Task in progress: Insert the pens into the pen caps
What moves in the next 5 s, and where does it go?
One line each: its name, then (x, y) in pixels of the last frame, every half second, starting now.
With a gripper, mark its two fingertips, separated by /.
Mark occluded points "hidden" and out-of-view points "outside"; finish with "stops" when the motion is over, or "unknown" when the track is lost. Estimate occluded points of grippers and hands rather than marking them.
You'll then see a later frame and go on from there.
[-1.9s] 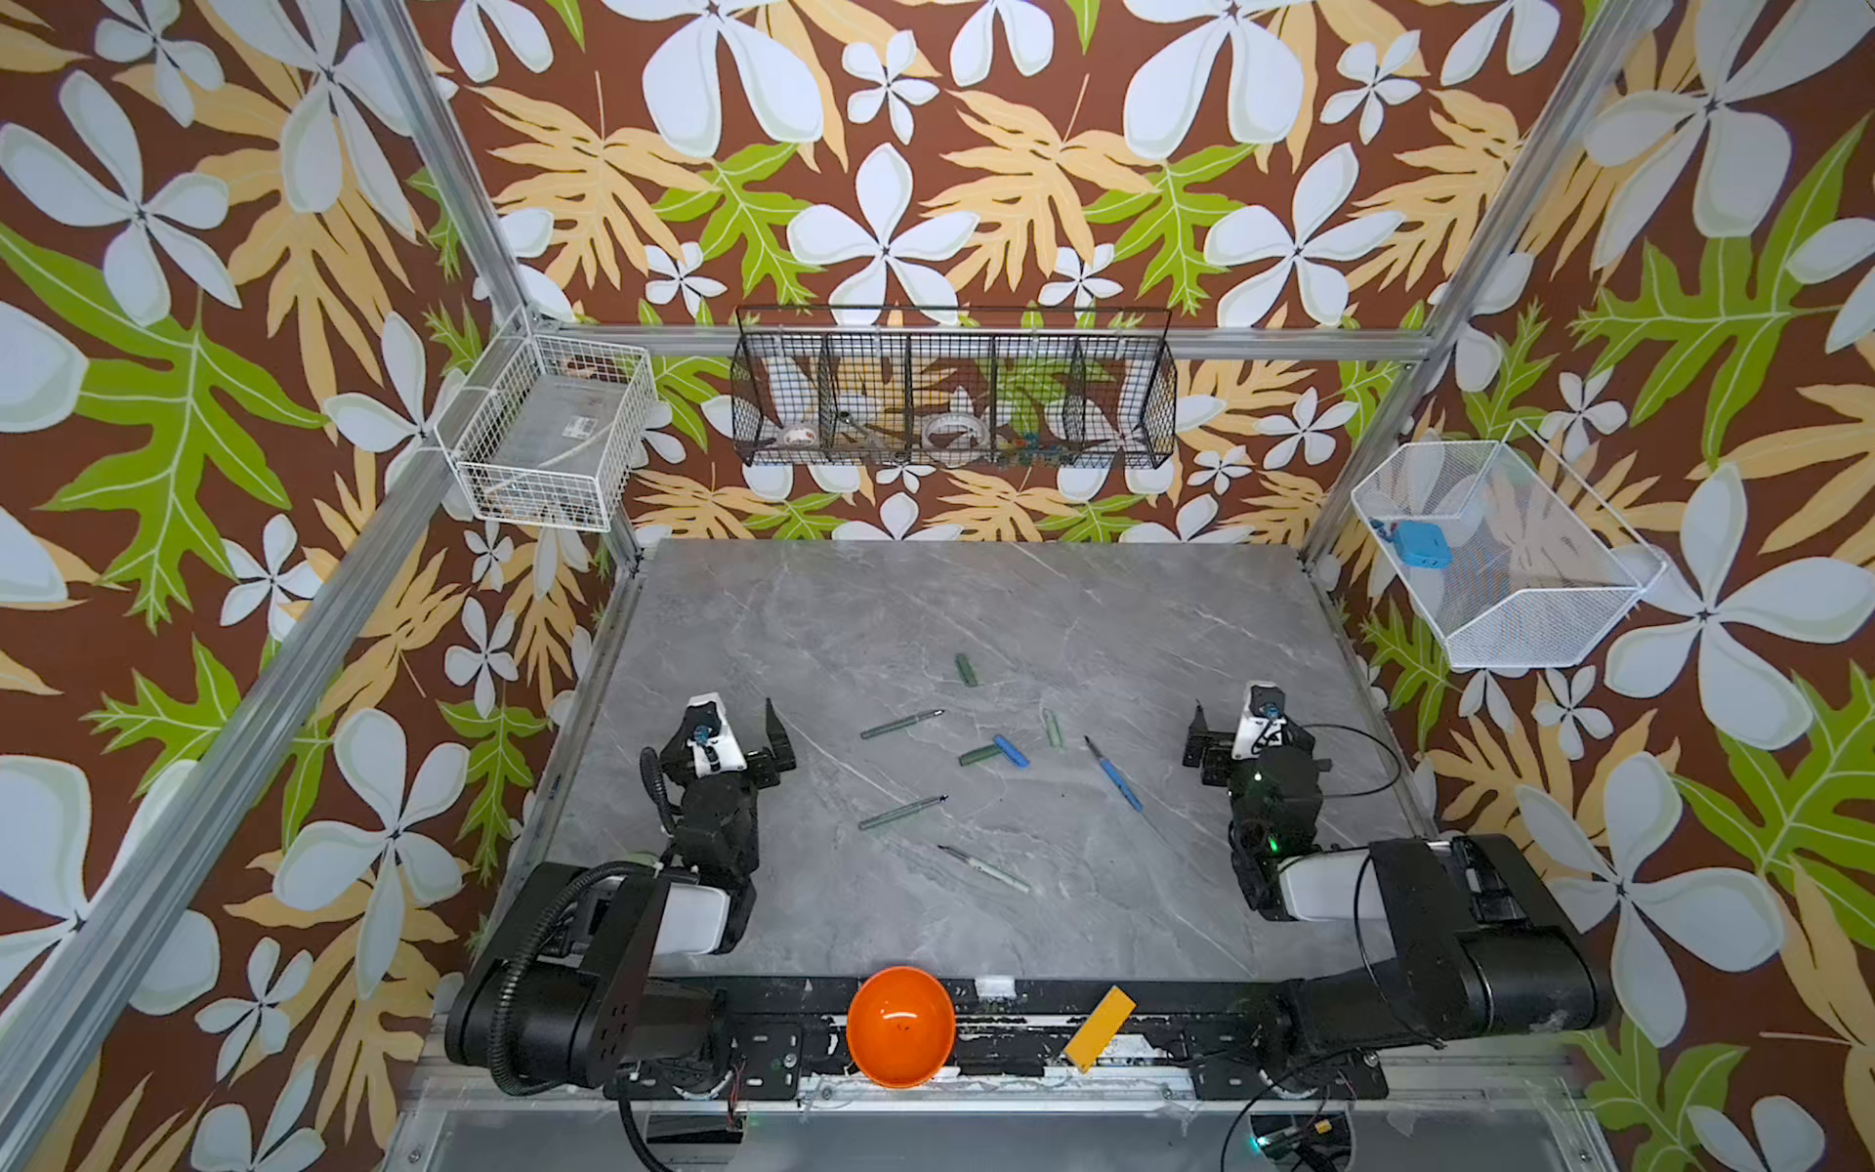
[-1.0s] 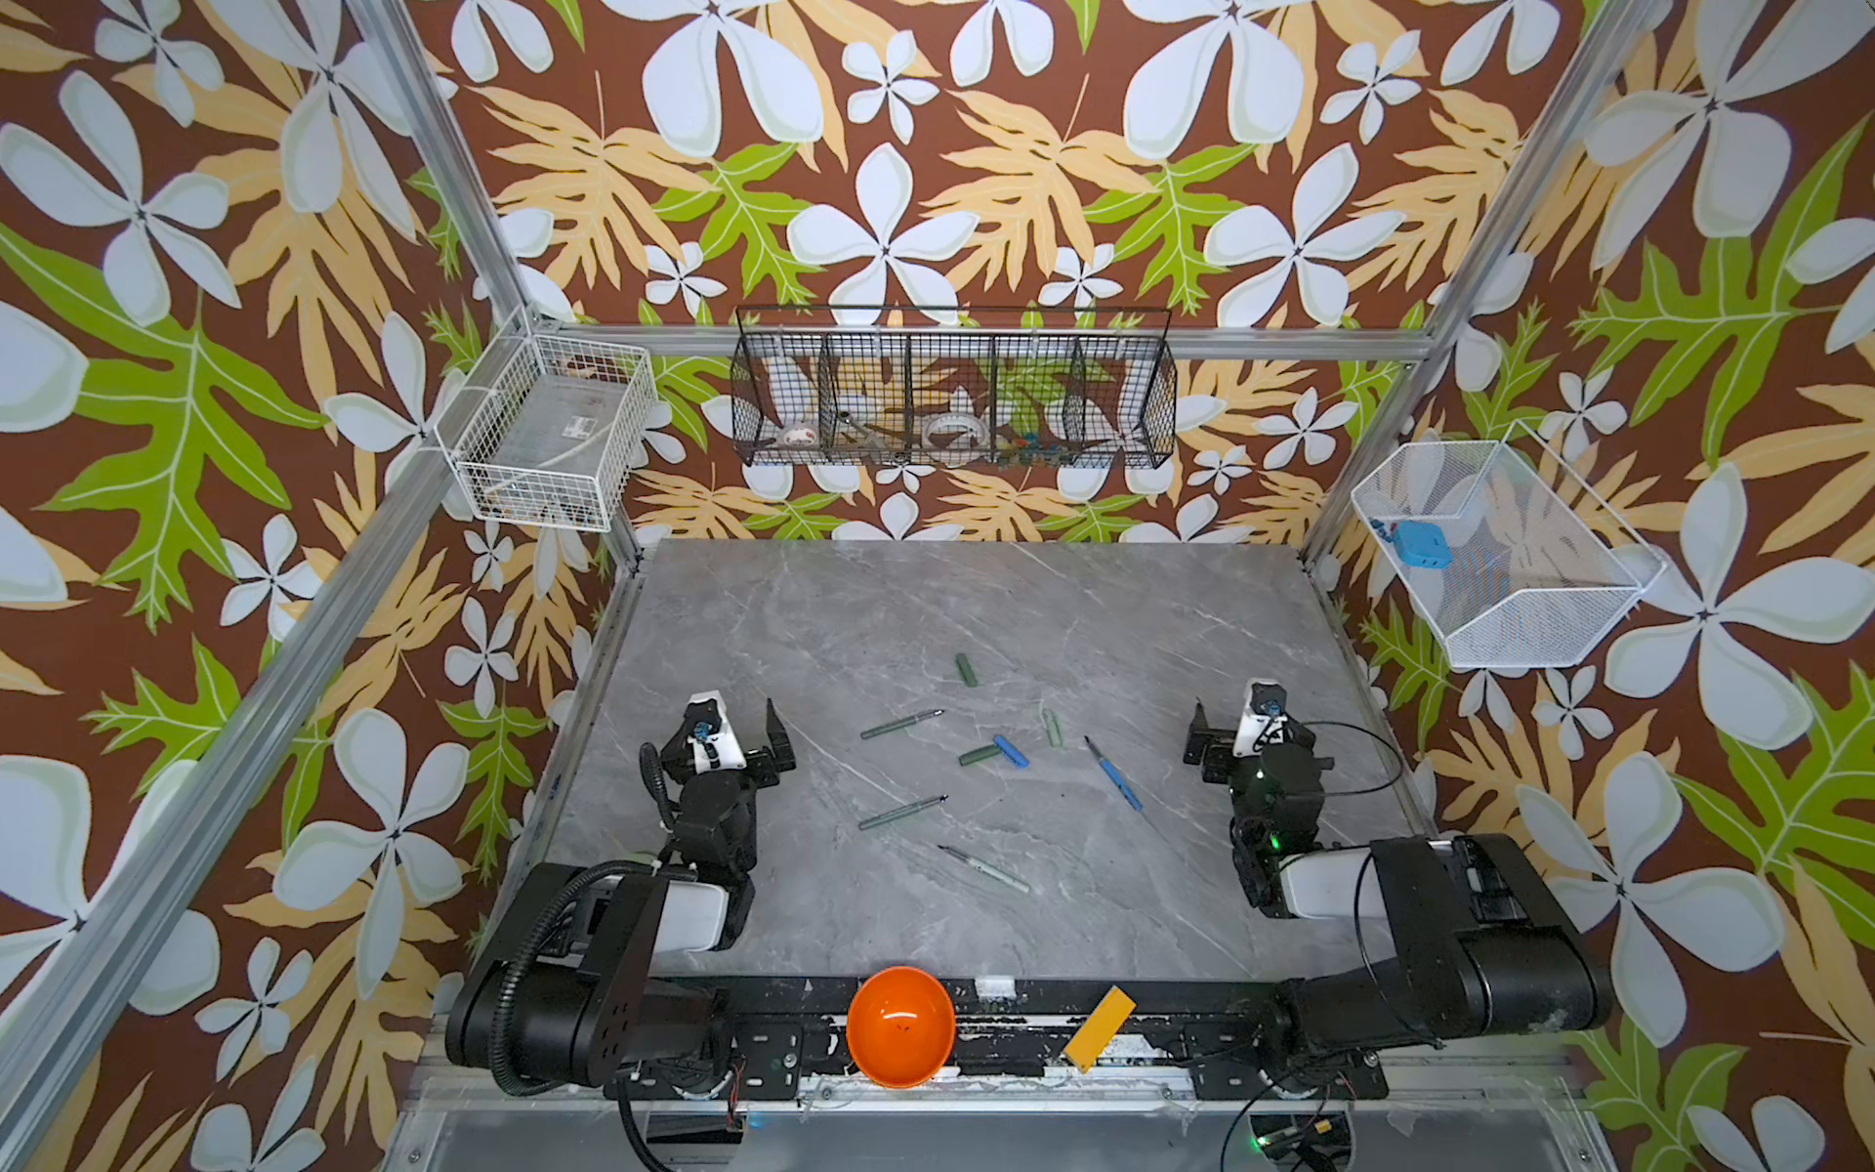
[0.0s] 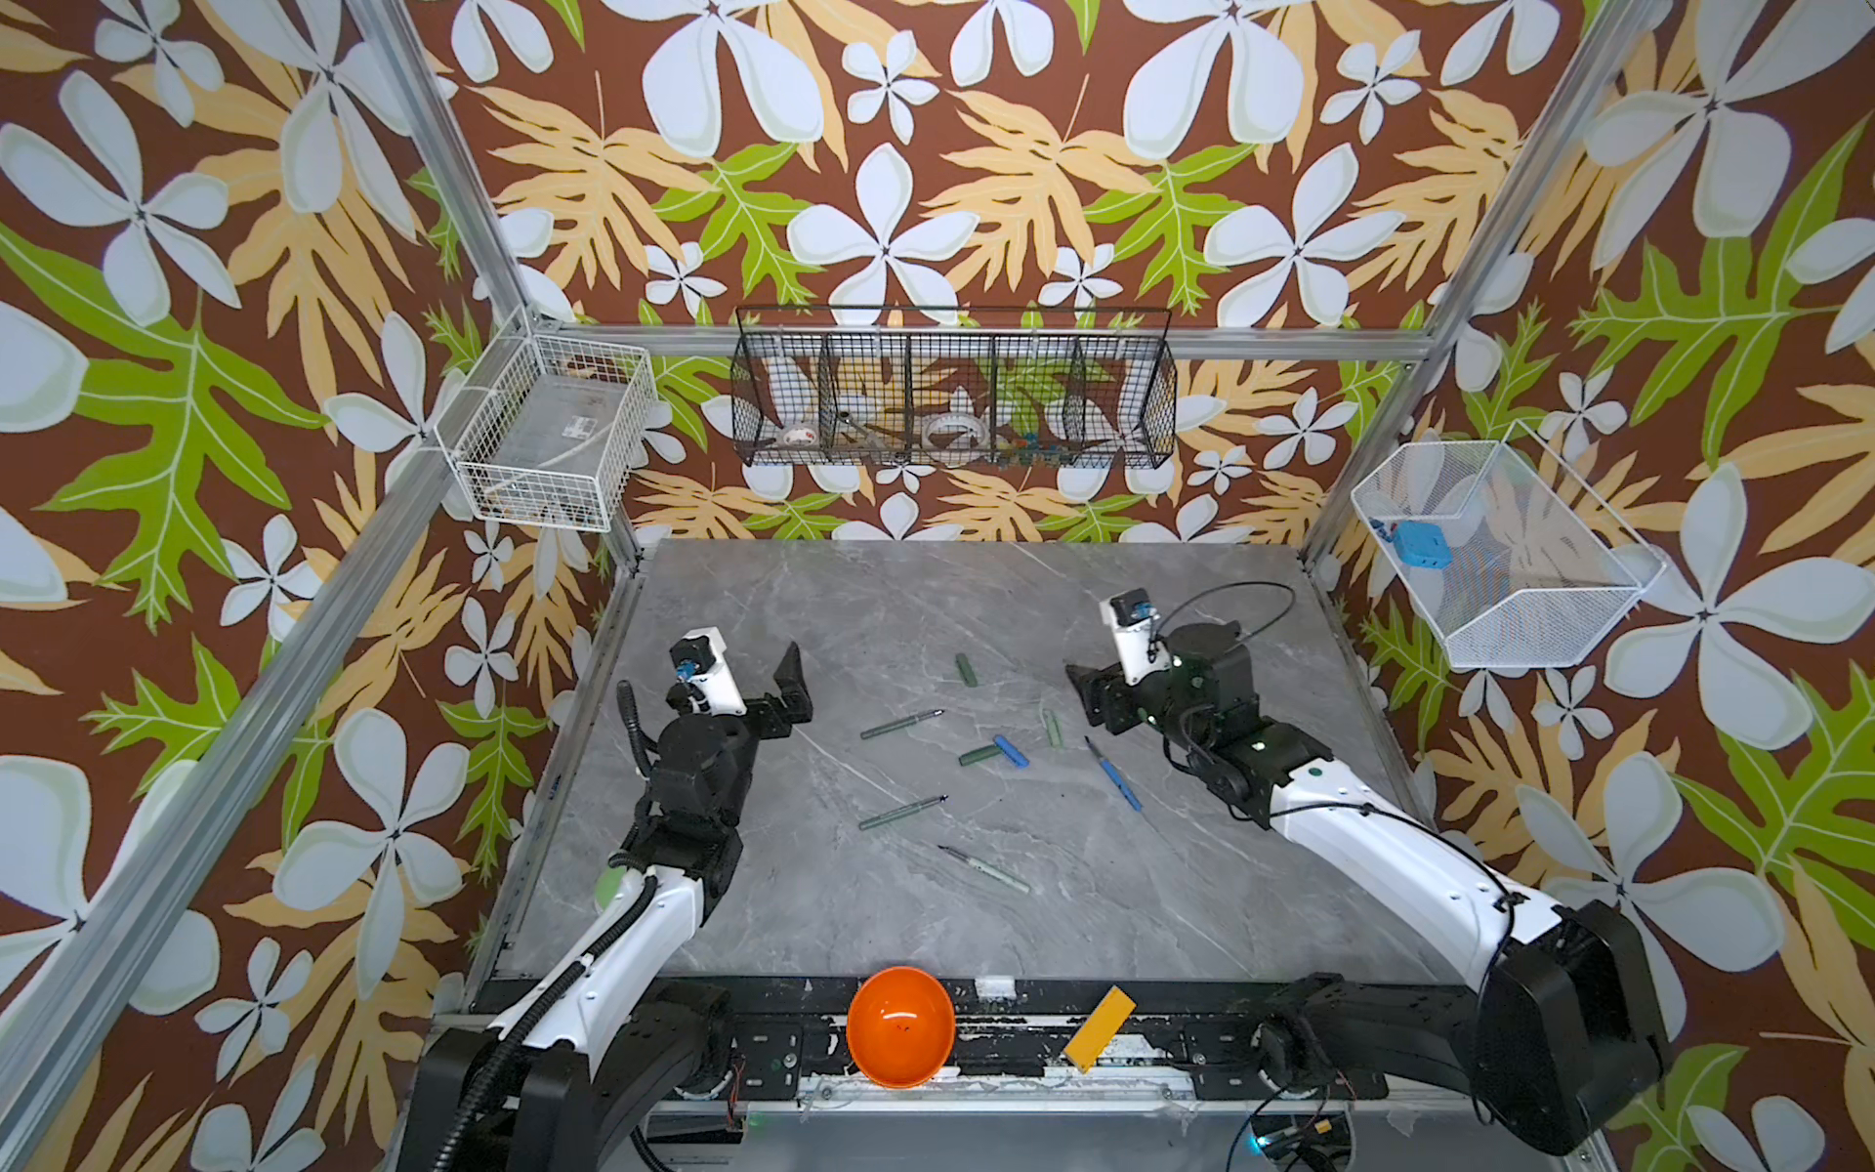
light green pen: (984, 867) (984, 867) (984, 867) (984, 867) (984, 867) (984, 867) (986, 866) (997, 848) (1013, 796) (1007, 751) (988, 738)
robot's left gripper: (720, 658)/(795, 648) (770, 700)/(841, 696) (779, 704)/(848, 703) (770, 706)/(840, 703) (758, 709)/(829, 702) (758, 709)/(829, 702) (759, 710)/(829, 702) (761, 709)/(832, 702) (800, 702)/(866, 704) (903, 720)/(943, 745) (949, 743)/(969, 768)
robot's right gripper: (1070, 670)/(1118, 648) (981, 771)/(1011, 733) (957, 837)/(977, 803) (956, 865)/(971, 837) (956, 882)/(970, 860) (958, 881)/(968, 864) (963, 872)/(967, 865) (975, 843)/(977, 841) (1011, 771)/(1012, 771) (1002, 730)/(1003, 730) (974, 713)/(975, 713)

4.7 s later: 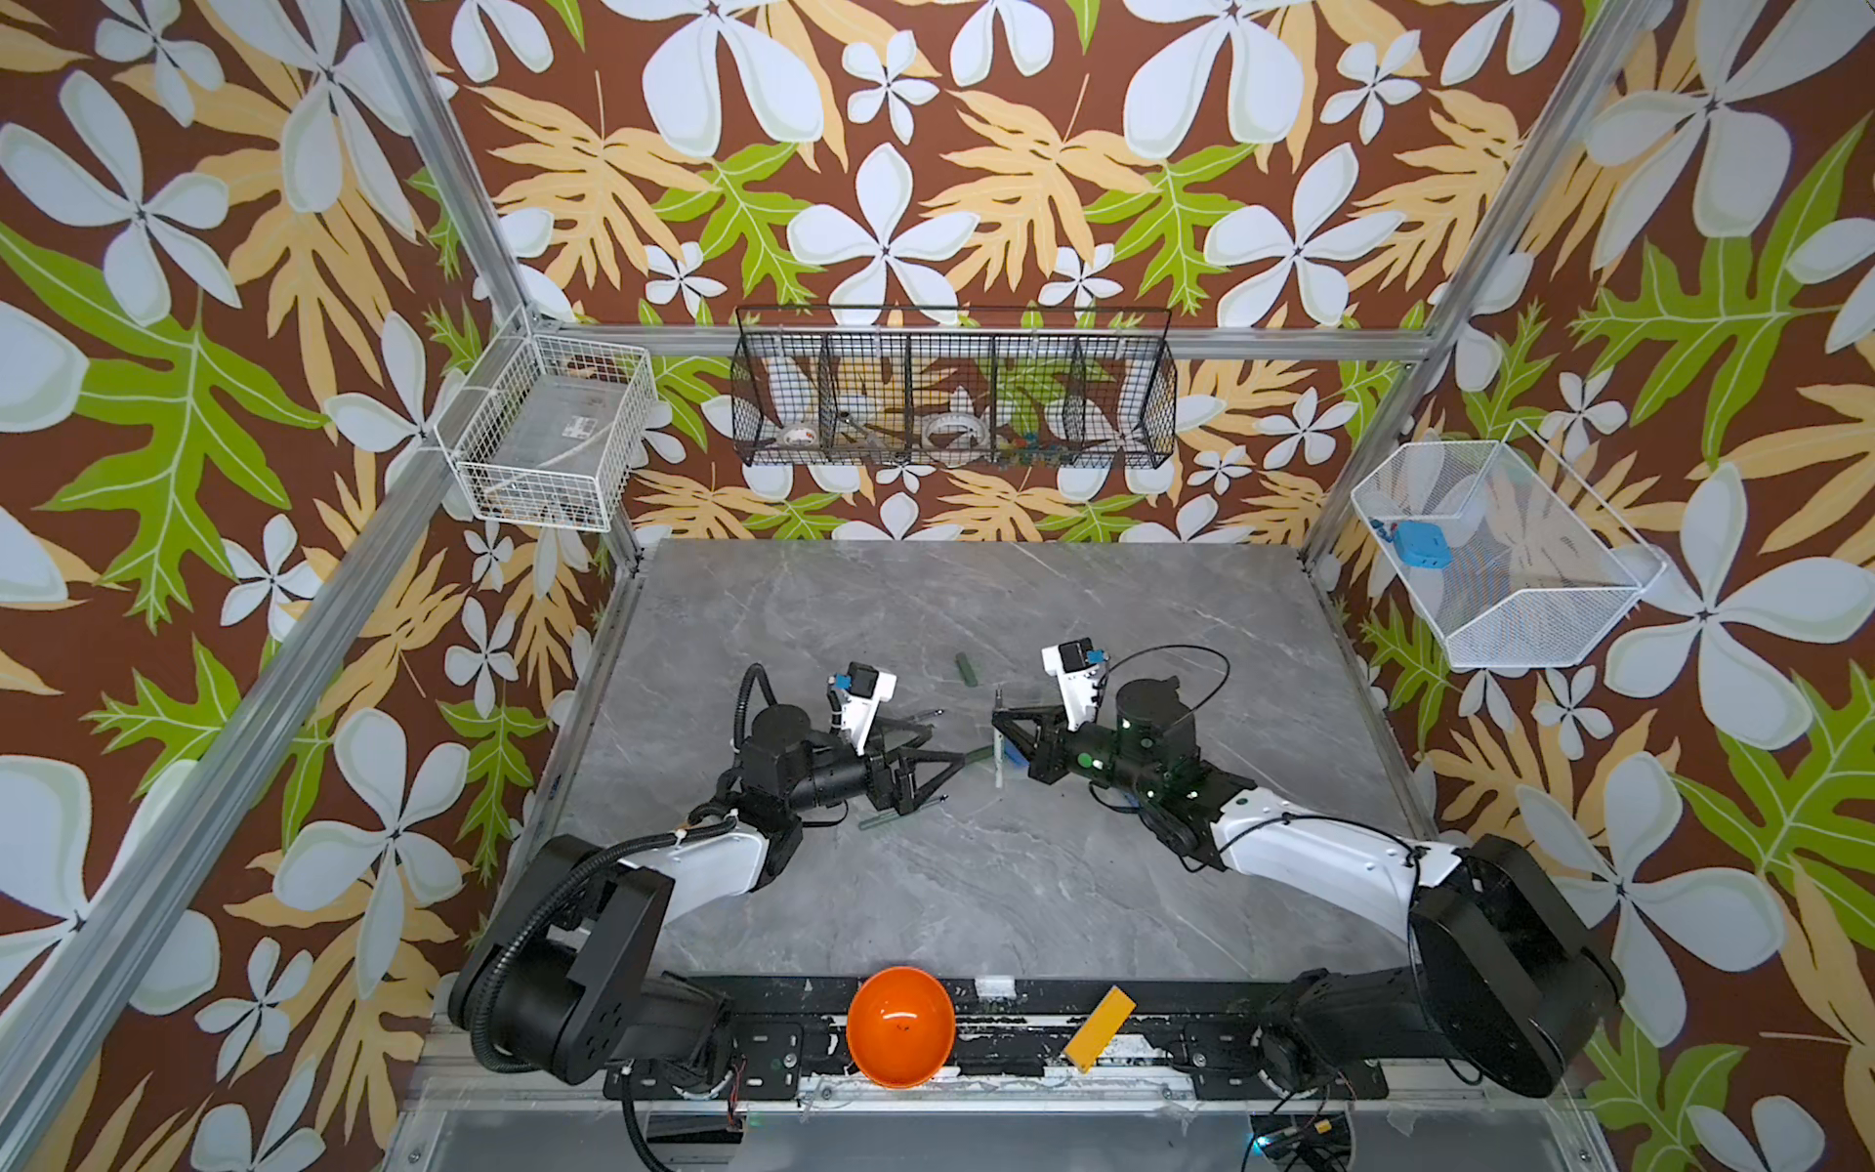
light green pen: (999, 738) (979, 738) (959, 738) (949, 738) (942, 734) stops
robot's right gripper: (995, 718)/(996, 717) (955, 713)/(955, 712) (949, 711)/(950, 711) (947, 715)/(948, 714) (952, 711)/(963, 704) (1047, 661)/(1079, 657) (1055, 695)/(1087, 687) (1042, 713)/(1069, 704) (1043, 732)/(1067, 723) stops

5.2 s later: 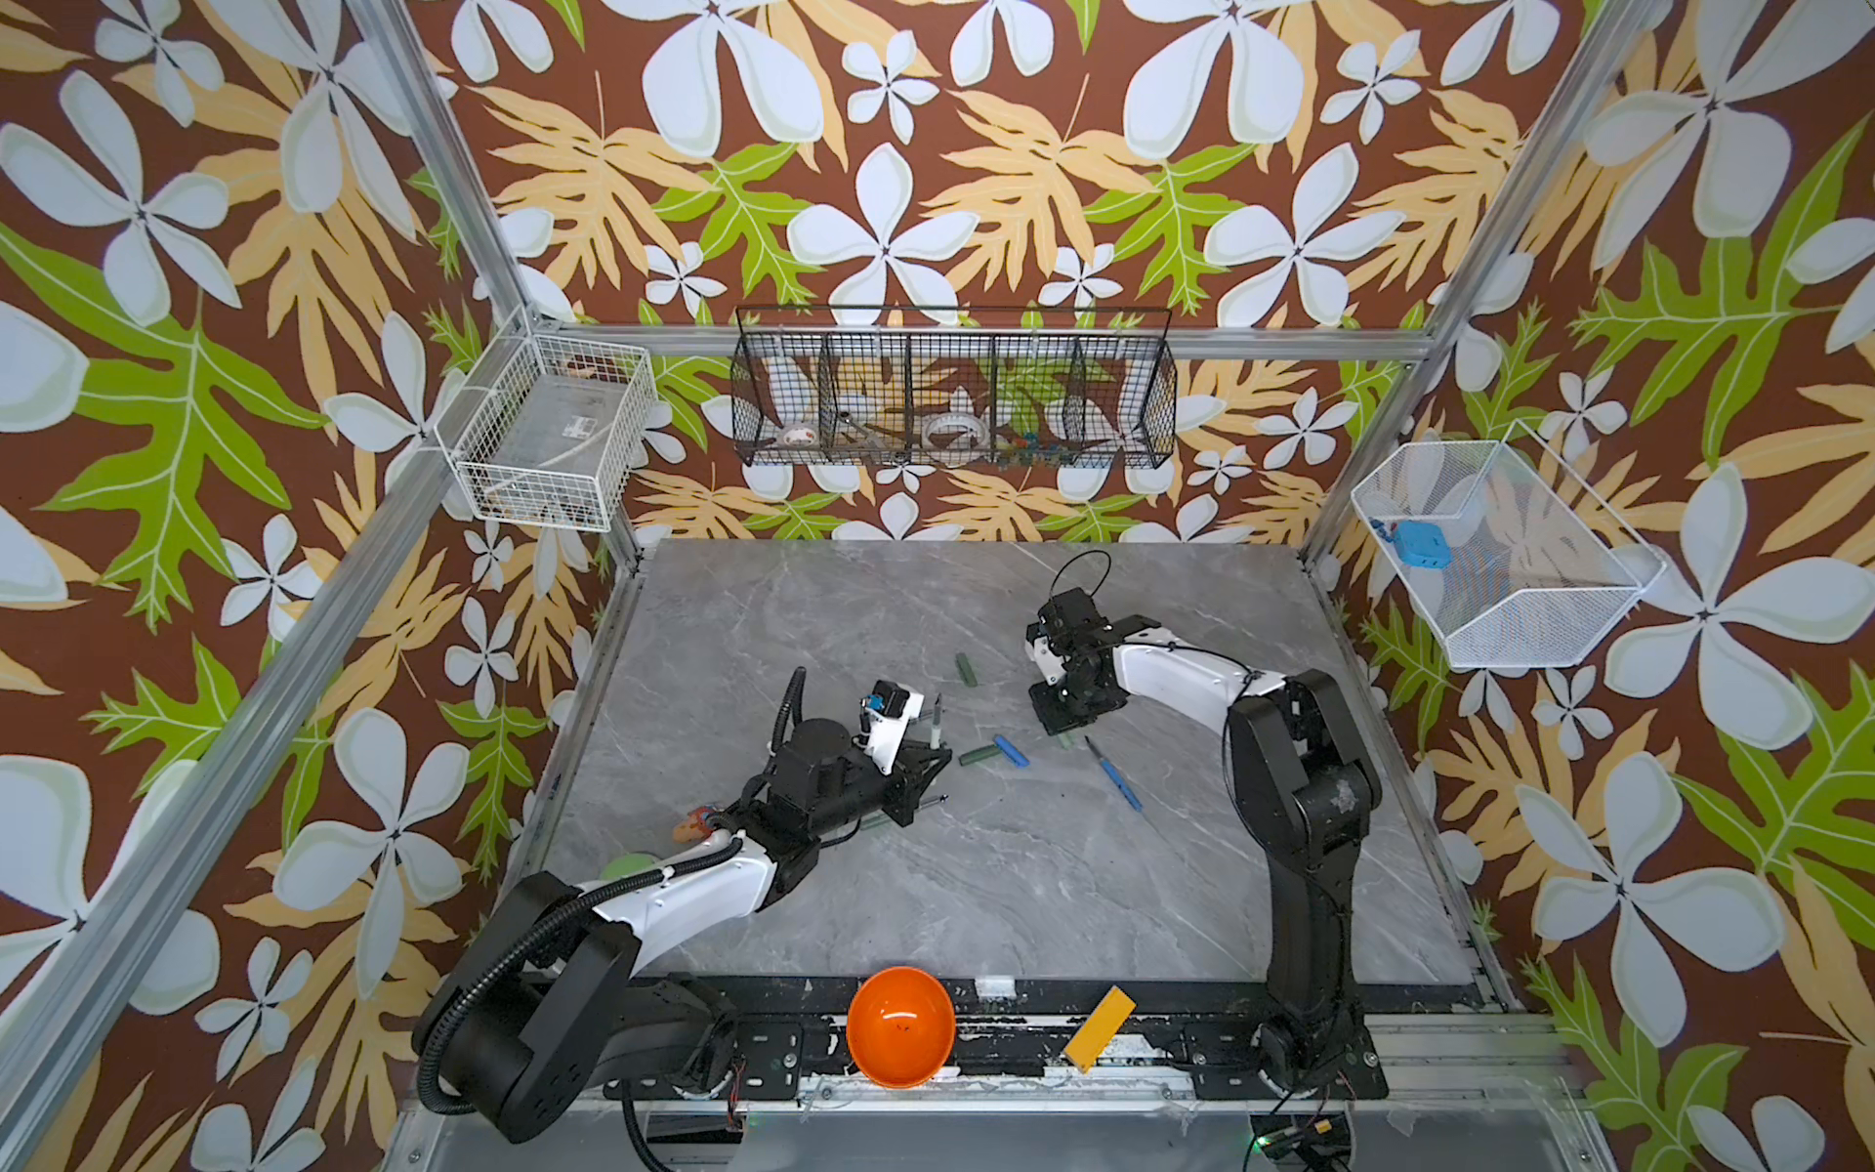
light green pen: (934, 738) (951, 747) (966, 749) stops
light green pen cap: (1055, 730) (1036, 710) (1013, 695) (993, 682) stops
robot's left gripper: (944, 751)/(949, 755) (961, 759)/(966, 763) (976, 765)/(980, 770) stops
robot's right gripper: (1049, 722)/(1054, 720) (1030, 700)/(1035, 699) (1005, 673)/(1008, 673) (991, 659)/(994, 658) (989, 655)/(991, 655) (985, 654)/(987, 653) (970, 669)/(973, 668) (978, 665)/(981, 663) stops

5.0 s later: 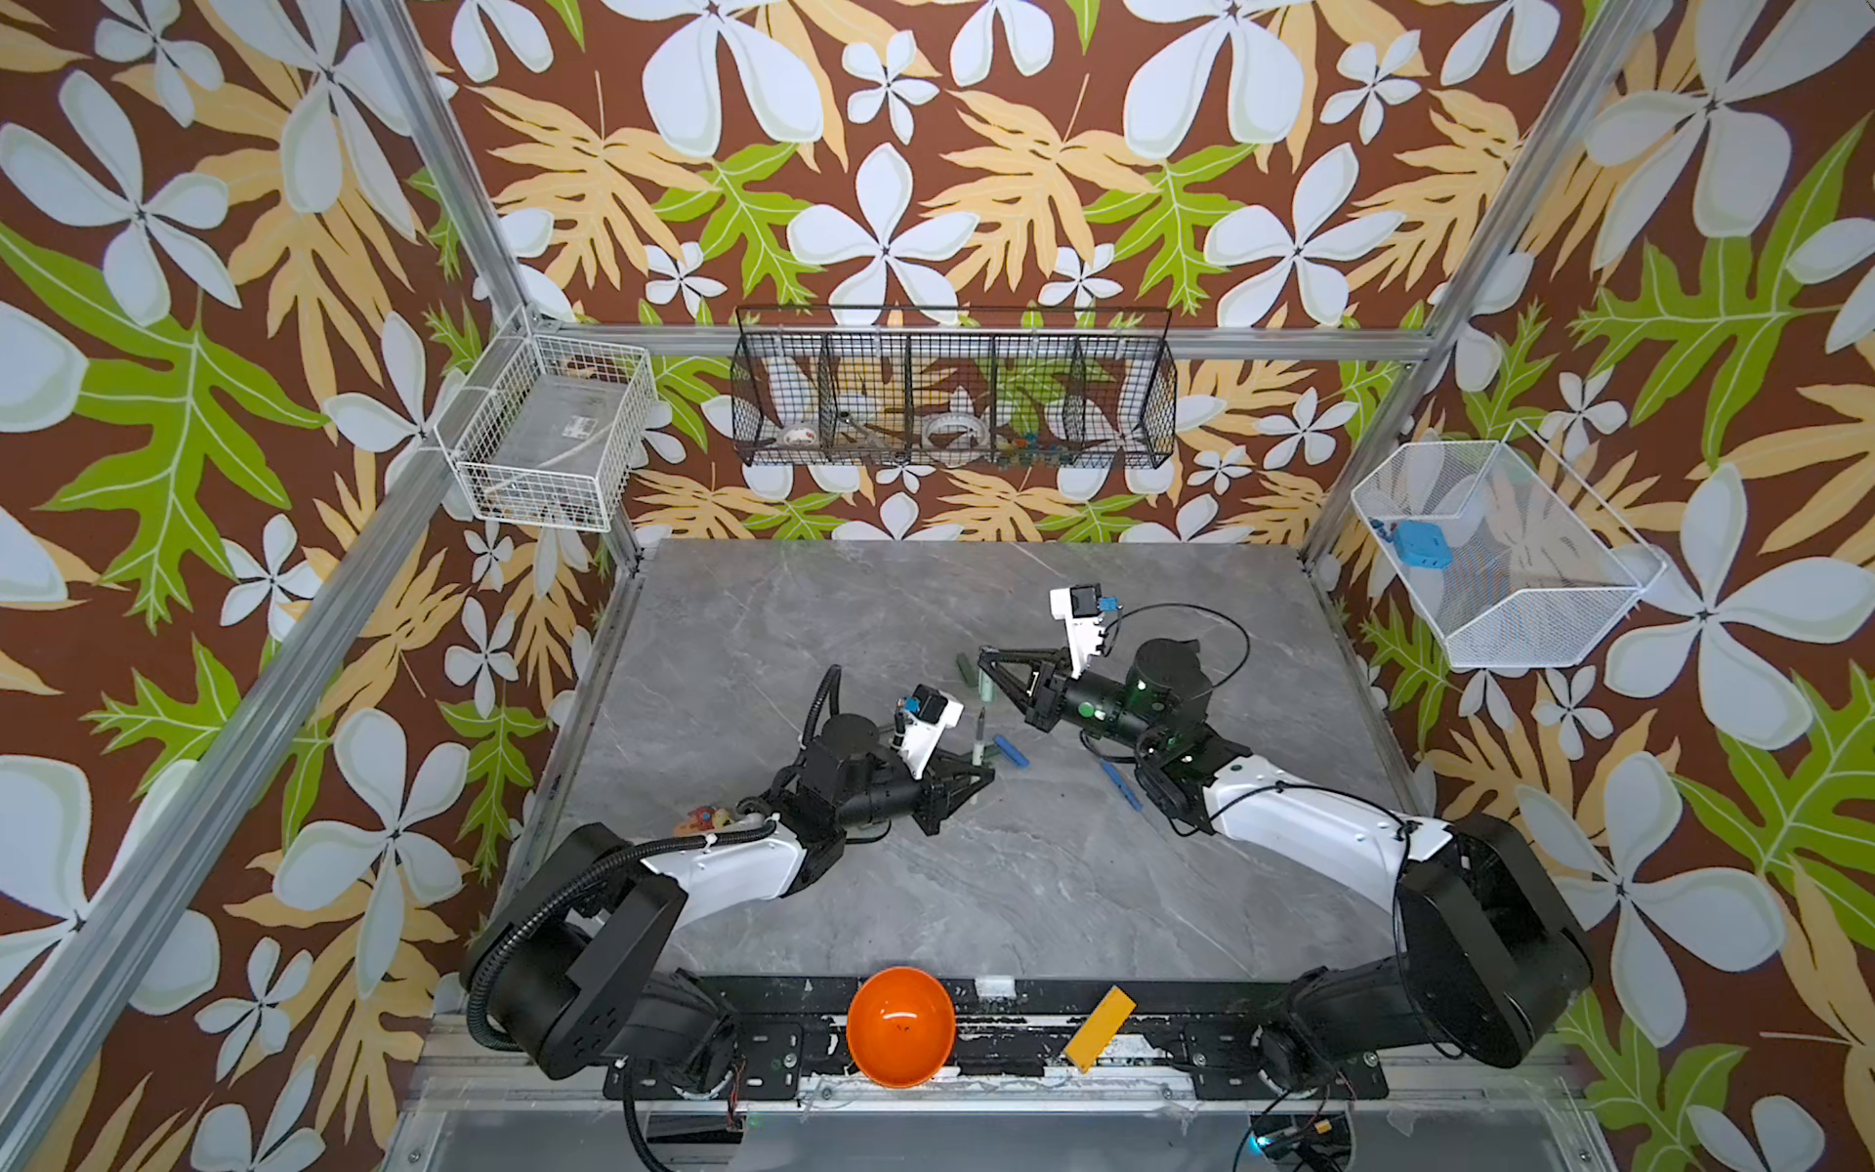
light green pen: (979, 750) (979, 750) (979, 750) (979, 750) (977, 752) (976, 750) (974, 746) (973, 743) (973, 740) (975, 718) (981, 692)
light green pen cap: (984, 683) (987, 692) (985, 699) (984, 705) (981, 714) (977, 722) (976, 720) (975, 715) (973, 714) (977, 690) (984, 662)
robot's left gripper: (988, 770)/(992, 775) (988, 770)/(992, 775) (988, 770)/(992, 774) (988, 771)/(992, 775) (987, 772)/(992, 777) (985, 770)/(989, 774) (983, 759)/(988, 764) (982, 759)/(987, 764) (983, 758)/(988, 763) (985, 722)/(990, 726) (987, 695)/(992, 700)
robot's right gripper: (981, 659)/(984, 657) (982, 668)/(984, 667) (979, 675)/(982, 674) (980, 680)/(982, 679) (972, 683)/(975, 681) (974, 701)/(980, 697) (989, 703)/(1008, 686) (967, 697)/(983, 685) (961, 696)/(965, 692) (964, 672)/(966, 671) (976, 654)/(978, 653)

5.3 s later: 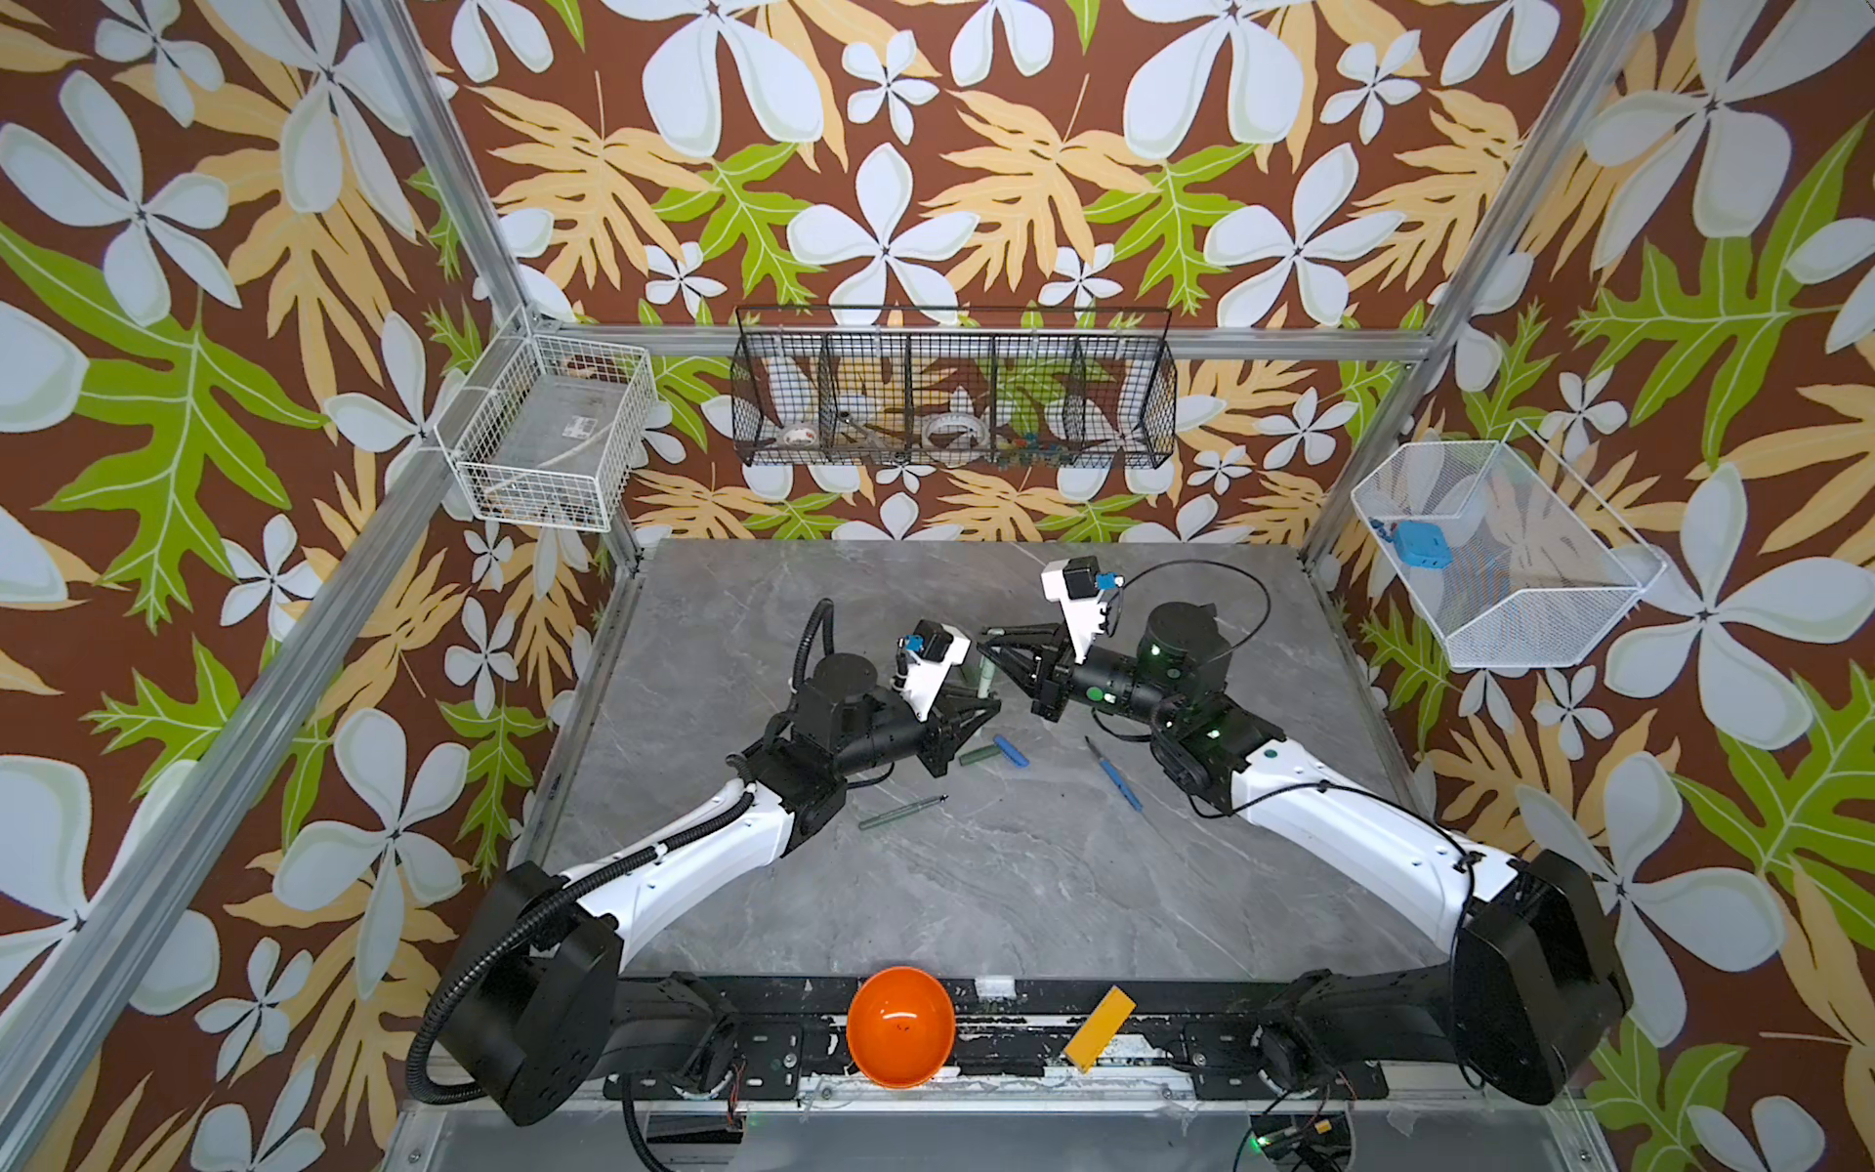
light green pen cap: (987, 659) (979, 657) (980, 662) (986, 658) (987, 647) (973, 618) hidden hidden hidden hidden hidden
robot's left gripper: (991, 693)/(996, 698) (983, 703)/(988, 708) (991, 708)/(996, 714) (996, 706)/(1001, 711) (1000, 700)/(1004, 704) (978, 674)/(984, 678) (840, 736)/(848, 736) (814, 764)/(822, 764) (810, 771)/(818, 771) (803, 766)/(819, 766) (788, 745)/(835, 745)
robot's right gripper: (979, 649)/(980, 647) (1010, 676)/(1024, 655) (984, 672)/(995, 652) (973, 668)/(977, 661) (981, 667)/(982, 665) (1017, 652)/(1031, 637) (1009, 676)/(1028, 663) (1004, 692)/(1024, 681) stops

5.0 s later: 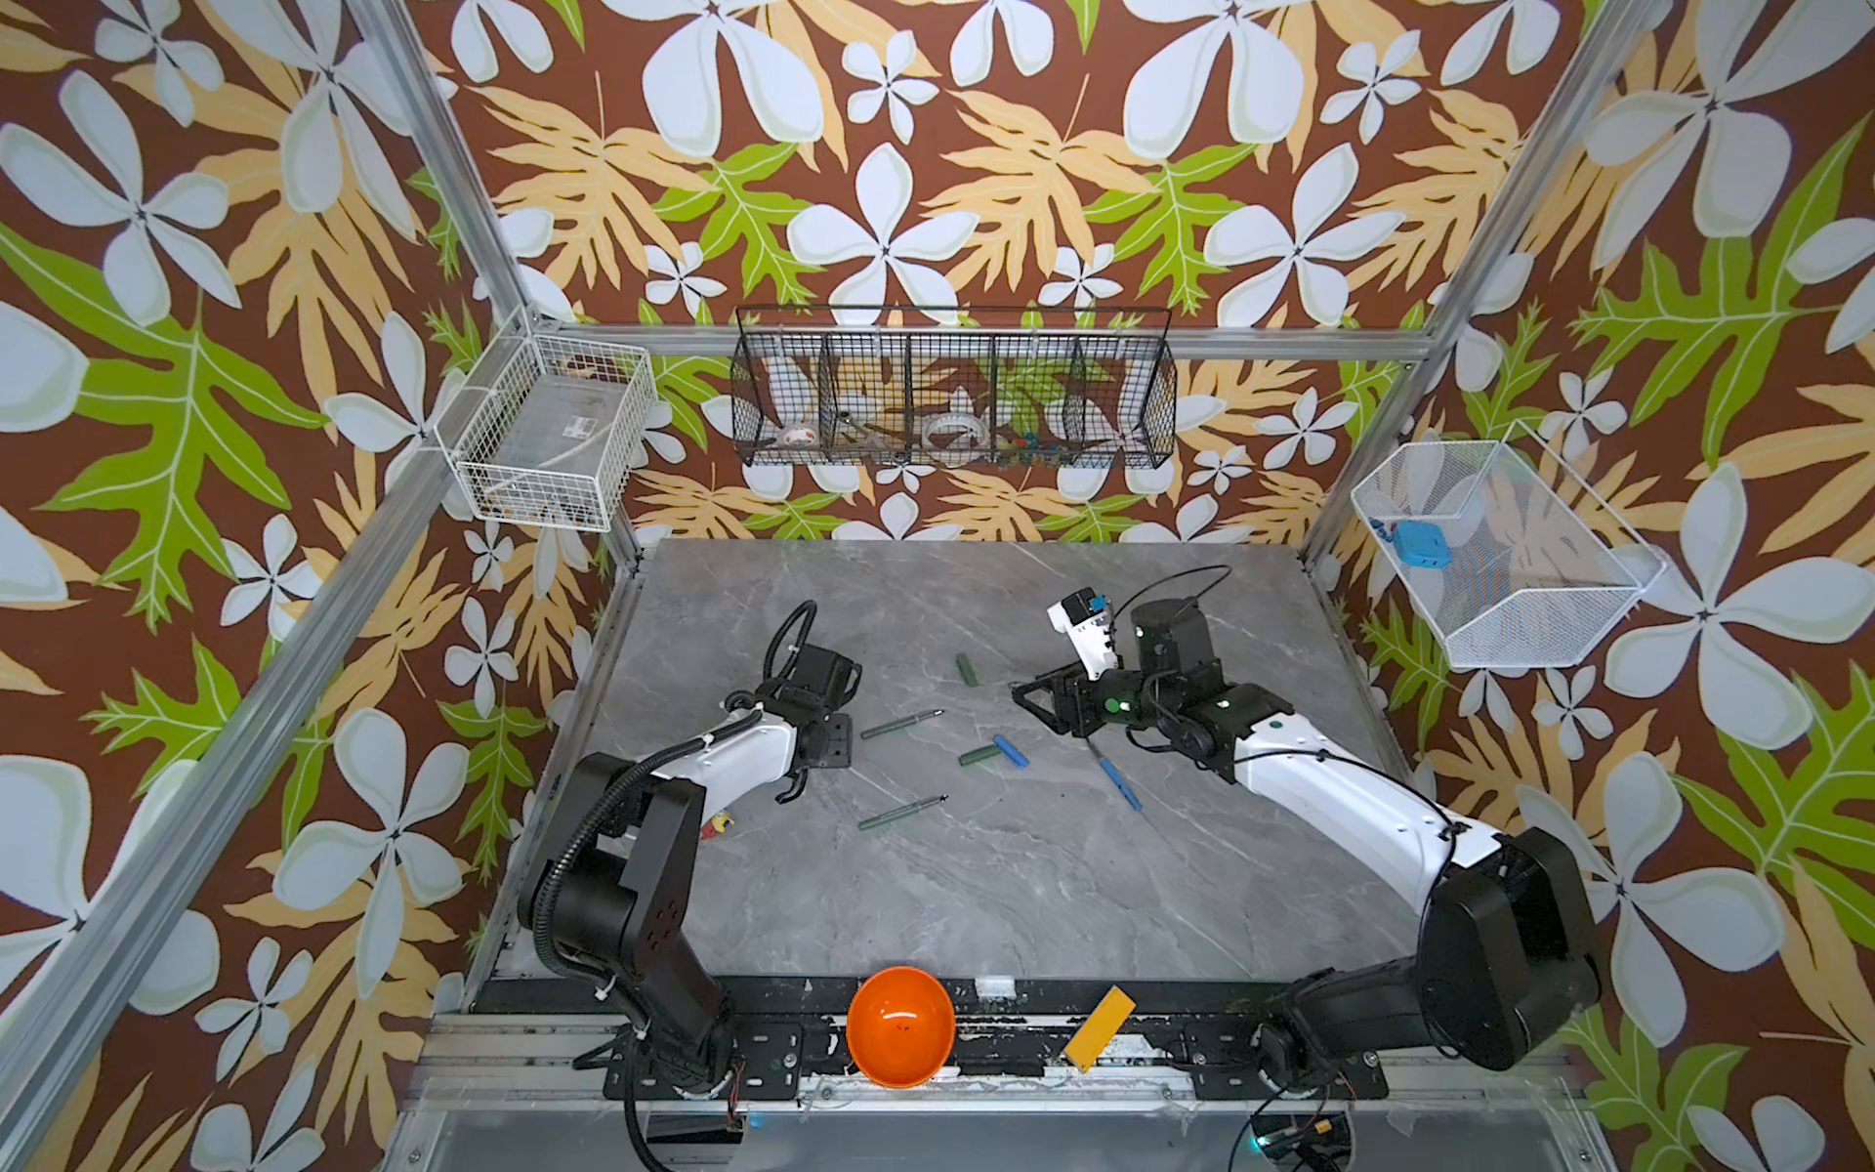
blue pen: (1113, 774) (1113, 774) (1113, 774) (1113, 774) (1113, 774) (1113, 774) (1113, 774) (1113, 774) (1107, 770) (1072, 758) (1005, 741)
robot's left gripper: (788, 745)/(835, 745) (777, 711)/(841, 708) (806, 683)/(878, 685) (846, 704)/(909, 715) (857, 708)/(918, 722) (862, 709)/(921, 723) (862, 711)/(922, 725) (863, 713)/(923, 727) (865, 713)/(924, 727) (871, 715)/(928, 730) (928, 732)/(972, 759)
robot's right gripper: (1015, 695)/(1037, 683) (1019, 673)/(1044, 660) (1032, 654)/(1079, 635) (1073, 709)/(1128, 688) (1072, 752)/(1125, 731) (1078, 772)/(1113, 758) (1081, 771)/(1108, 760) (1093, 772)/(1112, 764) (1101, 766)/(1103, 765) (1075, 746)/(1077, 745) (1001, 720)/(1002, 720)

